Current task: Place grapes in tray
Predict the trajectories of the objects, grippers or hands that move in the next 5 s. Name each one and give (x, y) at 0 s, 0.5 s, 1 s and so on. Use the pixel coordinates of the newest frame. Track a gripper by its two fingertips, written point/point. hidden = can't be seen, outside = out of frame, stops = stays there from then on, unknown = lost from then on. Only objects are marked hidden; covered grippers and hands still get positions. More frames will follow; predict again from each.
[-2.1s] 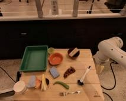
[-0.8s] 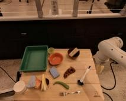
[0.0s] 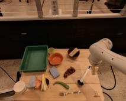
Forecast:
robot's right gripper: (94, 75)/(89, 61) (89, 75)/(83, 61) (85, 75)/(79, 62) (82, 75)/(75, 63) (79, 76)/(72, 64) (76, 76)/(70, 64) (74, 76)/(69, 64) (74, 77)/(69, 65) (73, 78)/(69, 66) stops

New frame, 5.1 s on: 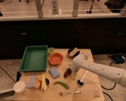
bunch of dark red grapes: (70, 72) (70, 72) (70, 72) (70, 72) (70, 72) (70, 72) (70, 72) (70, 72) (70, 70) (71, 68) (71, 67)
robot's right gripper: (73, 78)/(69, 66) (73, 78)/(69, 67) (73, 78)/(69, 67) (73, 78)/(69, 67) (73, 78)/(70, 67) (73, 77)/(70, 67) (73, 76)/(70, 69) (72, 74)/(71, 70) (73, 71)/(73, 70) (74, 69)/(74, 68) (74, 67)/(73, 66)

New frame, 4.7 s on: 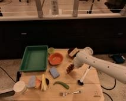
bunch of dark red grapes: (71, 68) (71, 66) (70, 65) (68, 64) (67, 63) (64, 62) (63, 61) (62, 60) (60, 59) (58, 58) (56, 58)
robot's right gripper: (74, 68)/(74, 67) (74, 66)/(73, 65) (72, 65)/(72, 63) (71, 63)/(71, 62) (69, 62)/(69, 61) (67, 61)/(67, 60) (66, 61)/(65, 60) (64, 59)/(64, 58) (63, 58)/(62, 57) (62, 57)/(61, 56) (60, 56)/(59, 55)

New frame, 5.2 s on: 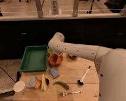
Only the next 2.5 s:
bunch of dark red grapes: (55, 57) (53, 57) (52, 57) (50, 57) (49, 57) (48, 58)
robot's right gripper: (58, 56)/(57, 55) (56, 55)/(55, 54) (53, 54)/(52, 54) (52, 54)/(51, 54) (51, 54)/(50, 54) (50, 55)/(49, 54)

